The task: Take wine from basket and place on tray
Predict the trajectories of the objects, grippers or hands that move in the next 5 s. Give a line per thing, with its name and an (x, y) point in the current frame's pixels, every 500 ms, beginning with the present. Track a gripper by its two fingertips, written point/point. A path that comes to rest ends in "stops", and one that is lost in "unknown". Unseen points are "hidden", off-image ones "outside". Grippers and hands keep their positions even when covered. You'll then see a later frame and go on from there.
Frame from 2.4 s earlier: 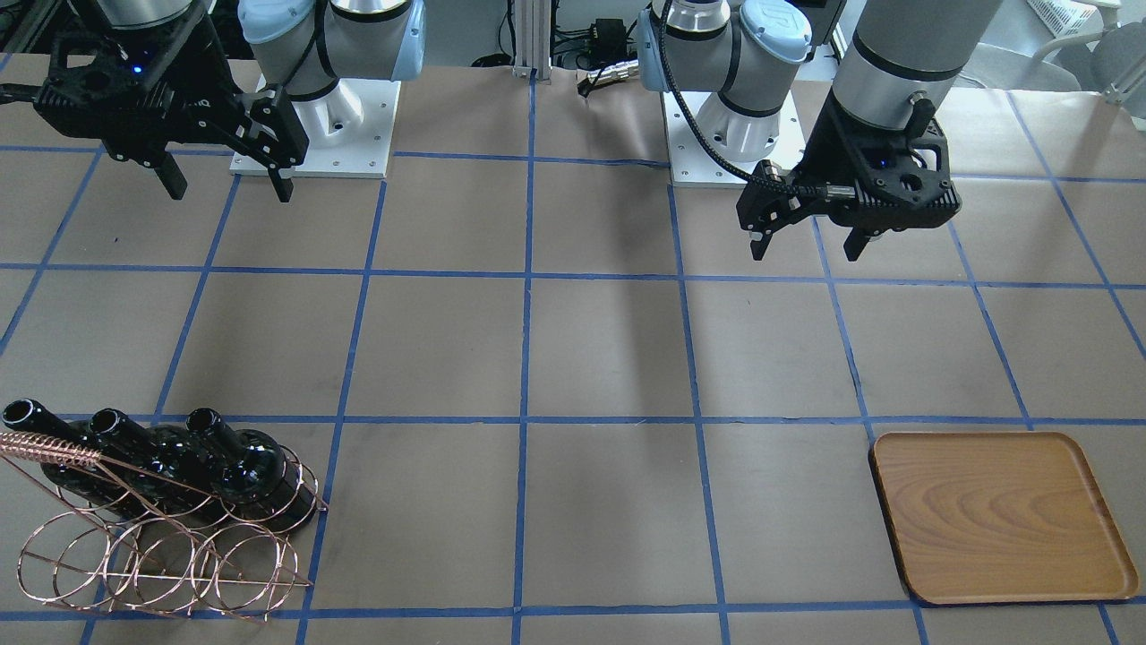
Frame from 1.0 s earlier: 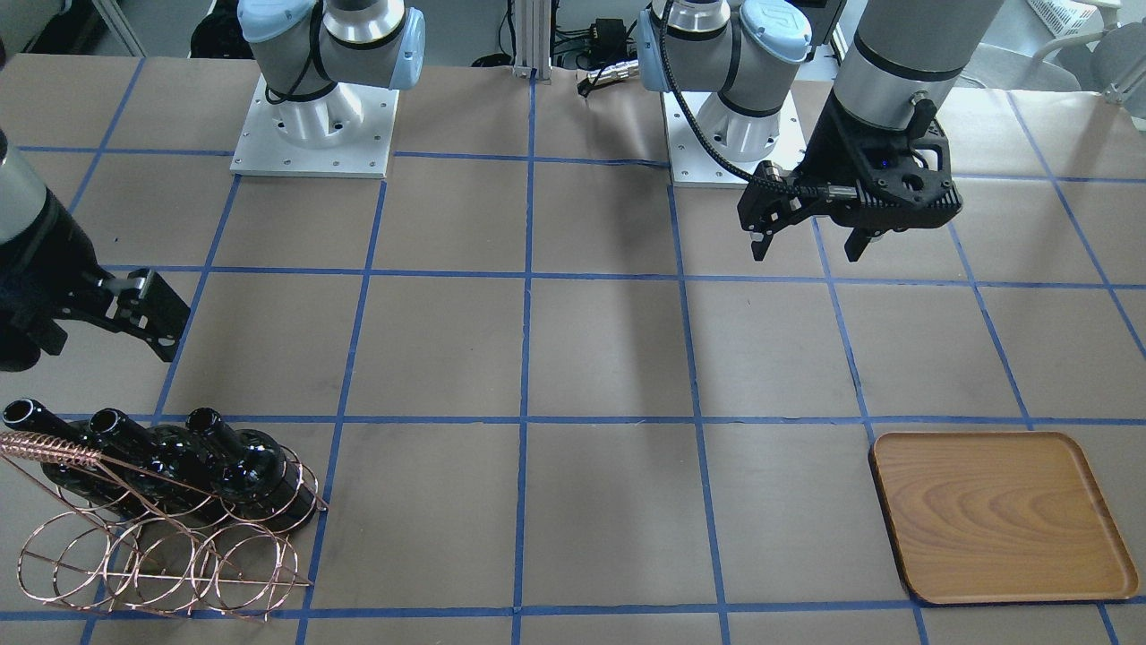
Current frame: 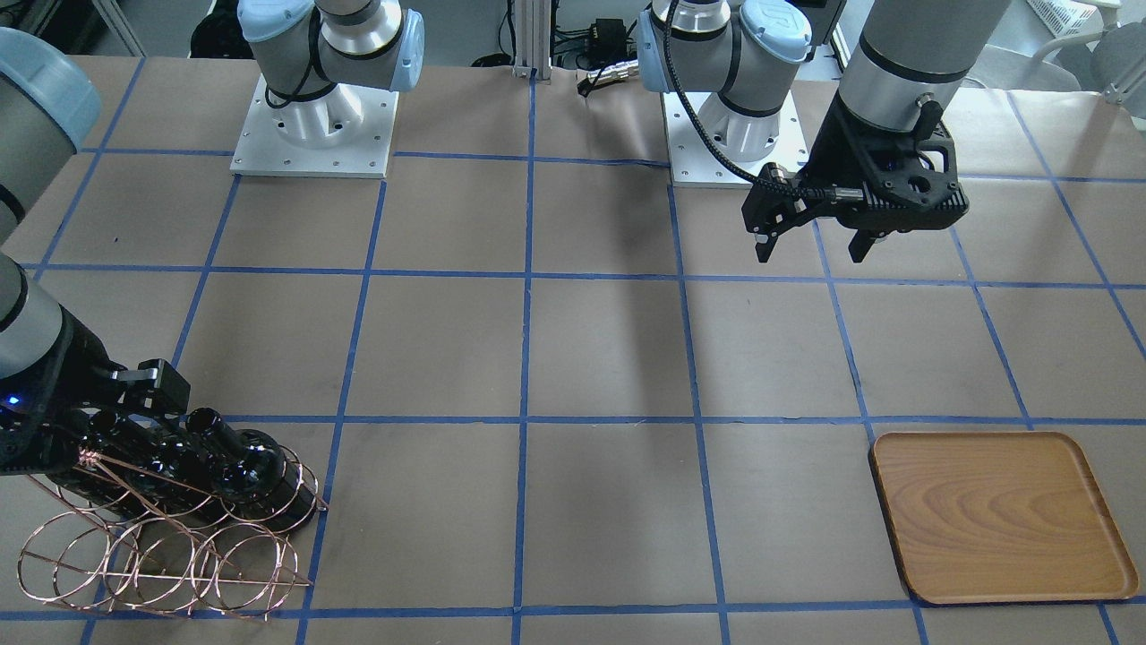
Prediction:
dark wine bottle: (158, 462) (150, 457) (142, 452) (178, 431) (264, 393) (350, 354) (423, 333) (475, 343) (528, 353) (538, 356) (541, 358)
robot's right gripper: (172, 412)/(81, 417) (155, 422)/(93, 424) (127, 421)/(92, 421) (80, 366)/(39, 366) (107, 266)/(67, 264) (274, 256)/(241, 250) (468, 272)/(438, 265) (532, 288)/(504, 281) (547, 305)/(520, 300) stops

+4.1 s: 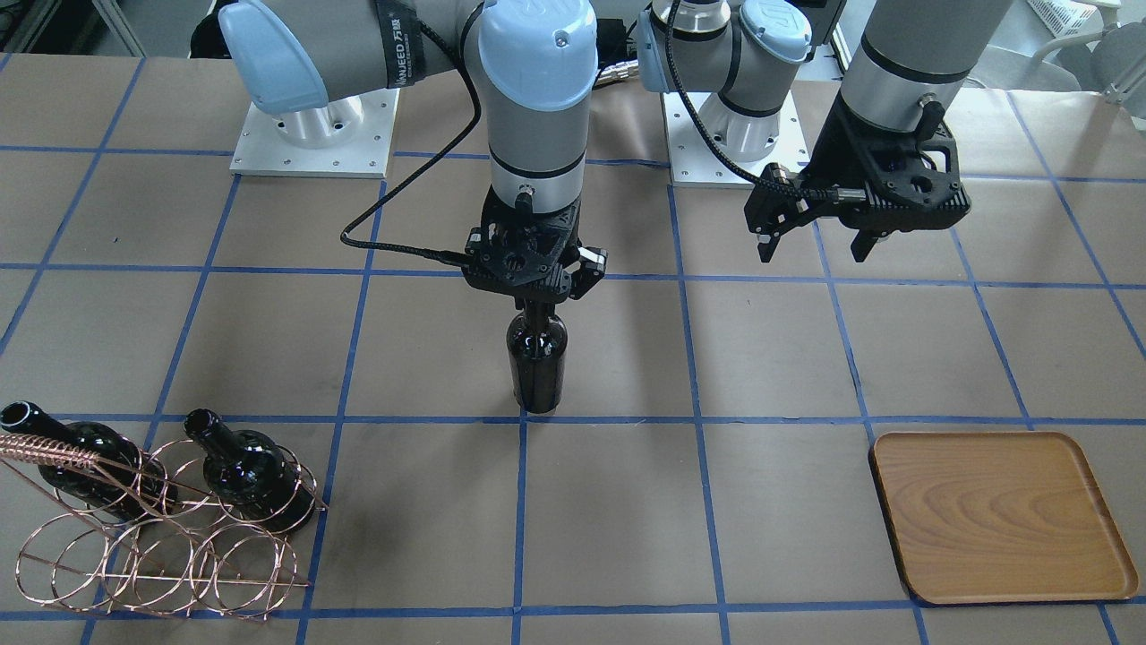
robot's left gripper: (851, 256)/(766, 257) (852, 257)/(767, 258) (853, 257)/(767, 258) (860, 258)/(775, 261) (867, 259)/(783, 263) (866, 263)/(783, 267) (833, 269)/(748, 270) (727, 274)/(641, 270) (613, 296)/(531, 288) (570, 318)/(504, 311) (564, 322)/(513, 316)
robot's right gripper: (548, 305)/(521, 299) (547, 305)/(521, 300) (550, 308)/(523, 302) (554, 313)/(527, 307) (568, 308)/(517, 298) (557, 265)/(474, 253) (444, 217)/(352, 207) (358, 181)/(262, 174) (351, 184)/(254, 179) stops

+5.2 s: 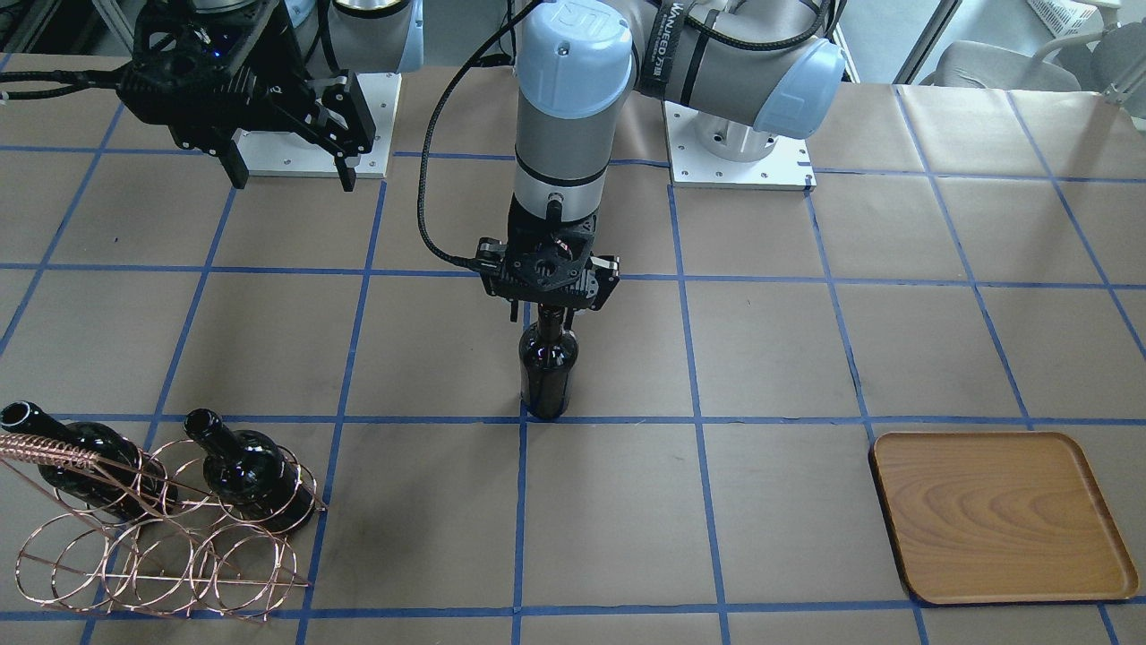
dark wine bottle: (548, 360) (548, 363) (633, 383) (771, 413) (887, 438) (1003, 463) (1046, 482) stops
robot's left gripper: (566, 323)/(517, 317) (557, 323)/(530, 319) (624, 337)/(594, 332) (843, 373)/(809, 367) (1051, 395)/(1018, 390) (1123, 425)/(1091, 421) (1132, 450)/(1101, 445) (1134, 459)/(1104, 454) (1131, 460)/(1101, 454) outside/(1093, 438) outside/(1071, 341)

